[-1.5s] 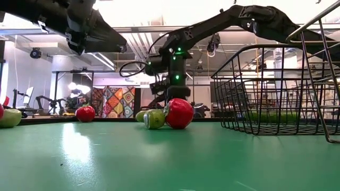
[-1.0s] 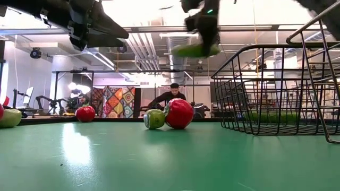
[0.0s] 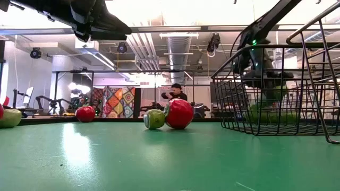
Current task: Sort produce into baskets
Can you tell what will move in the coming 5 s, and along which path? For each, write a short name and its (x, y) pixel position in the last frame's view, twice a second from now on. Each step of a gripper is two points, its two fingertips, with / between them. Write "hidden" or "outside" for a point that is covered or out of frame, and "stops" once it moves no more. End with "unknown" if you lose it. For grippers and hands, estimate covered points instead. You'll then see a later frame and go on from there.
green cucumber: (264, 109) (265, 112) (266, 115) (267, 117) stops
green apple: (154, 119) (154, 119) (154, 119) (154, 119) (154, 119) (153, 118) (149, 117) (139, 109) (139, 119) (141, 124) (139, 124)
robot's left gripper: (127, 37)/(132, 32) (126, 41)/(130, 37) (128, 45)/(132, 42) (142, 97)/(144, 92) (152, 117)/(156, 114) (155, 123)/(161, 122) (155, 122)/(157, 121) (140, 112)/(136, 105) (140, 122)/(129, 111) (93, 77)/(65, 48) (90, 80)/(64, 56)
robot's right gripper: (272, 100)/(279, 100) (268, 105)/(275, 103) (262, 86)/(272, 85) (234, 31)/(240, 42) (231, 22)/(237, 35) (227, 23)/(233, 36) outside/(218, 16) outside outside/(163, 17) (121, 74)/(142, 90) (148, 146)/(153, 135)

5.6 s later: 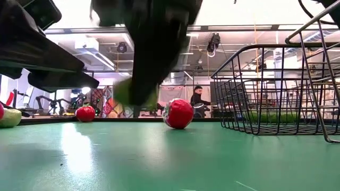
green apple: (135, 94) (228, 58) (282, 57) (277, 99) (280, 108) (283, 116) (284, 119) stops
pale green pear-shaped fruit: (7, 118) (7, 118) (7, 118) (7, 118) (7, 118) (7, 118) (7, 118) (5, 118) (5, 118) (5, 117) (56, 99)
robot's left gripper: (96, 84)/(81, 68) (103, 84)/(95, 69) (127, 71)/(127, 58) (129, 43)/(123, 6) (111, 59)/(115, 45) (84, 91)/(96, 87) (65, 88)/(66, 92) (29, 105)/(13, 111) (8, 114)/outside (3, 125)/outside (41, 110)/(38, 112)
robot's right gripper: (137, 105)/(141, 106) (228, 20)/(229, 22) (285, 64)/(298, 67) (268, 104)/(282, 107) (271, 121)/(291, 122) (242, 50)/(261, 58) (228, 19)/(244, 34) (236, 8)/(249, 25) (237, 9)/(247, 24) (238, 10)/(246, 24) (243, 4)/(249, 20)

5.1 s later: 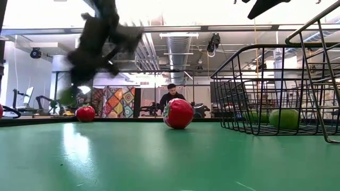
pale green pear-shaped fruit: (69, 95) (156, 74) (243, 52) (280, 57) (287, 54) (290, 50) (297, 39) (312, 25) (299, 82) (302, 105) (305, 119)
robot's left gripper: (72, 102)/(71, 102) (202, 25)/(206, 17) (262, 38)/(270, 26) (281, 58)/(293, 49) (288, 53)/(299, 40) (288, 50)/(299, 37) (291, 48)/(306, 28) (242, 1)/outside outside outside outside
robot's right gripper: (244, 2)/(249, 18) (271, 4)/(268, 18) (296, 13)/(285, 18) (313, 38)/(300, 38) (304, 55)/(295, 51) (292, 55)/(287, 51) (294, 49)/(291, 49) (315, 28)/(310, 32) (293, 91)/(295, 93) (298, 106)/(305, 106) (275, 38)/(283, 47)

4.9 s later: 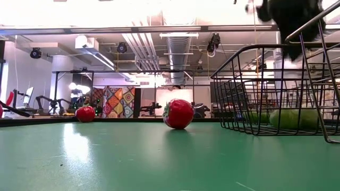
green apple: hidden hidden hidden hidden hidden hidden hidden (134, 5) (134, 54) (126, 107) (132, 120)
robot's left gripper: outside outside outside outside outside outside outside (64, 32)/(59, 14) (143, 63)/(153, 57) (127, 119)/(136, 120) (131, 125)/(145, 129)
robot's right gripper: (287, 60)/(295, 64) outside outside stops

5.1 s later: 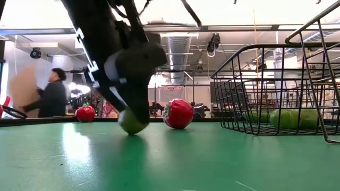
green apple: (133, 120) (146, 120) (146, 120) (146, 120) (146, 120) (146, 120) (147, 120) (147, 108) (234, 38) (279, 57) (313, 98)
robot's left gripper: (131, 119)/(145, 124) (113, 44)/(123, 36) outside outside (83, 9)/outside (81, 25)/(85, 16) (84, 28)/(89, 21) (89, 28)/(93, 25) (90, 13)/(95, 10) (96, 17)/(99, 18) (101, 40)/(100, 51)
robot's right gripper: outside outside outside outside/(116, 3) (106, 61)/(123, 71) (138, 104)/(140, 102) (147, 127)/(147, 122) (146, 111)/(146, 109) (228, 25)/(223, 32) (293, 67)/(302, 68) (291, 103)/(303, 105)

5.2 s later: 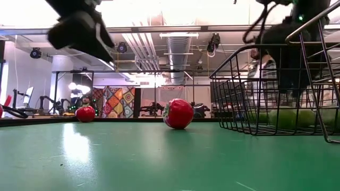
green apple: (327, 114) (331, 115) (335, 115) stops
large red tomato: (178, 114) (178, 114) (179, 114) (183, 114) (180, 101) (160, 91) (150, 107) (158, 111) (168, 110) (197, 111) (235, 111)
robot's left gripper: (113, 48)/(111, 61) (154, 84)/(154, 84) (169, 93)/(176, 93) (175, 119)/(189, 121) (186, 118)/(197, 117) (164, 115)/(164, 104) (157, 131)/(161, 121) (165, 105)/(175, 81) (137, 9)/outside (92, 3)/(88, 1) (76, 49)/(75, 60)
robot's right gripper: (283, 92)/(296, 97) (264, 42)/(275, 56) (260, 35)/(269, 48) (260, 35)/(269, 48) (261, 38)/(270, 50) outside/(238, 27) outside/(218, 3) outside/(199, 23) (157, 41)/(169, 62) (153, 98)/(168, 98) (178, 89)/(182, 95)

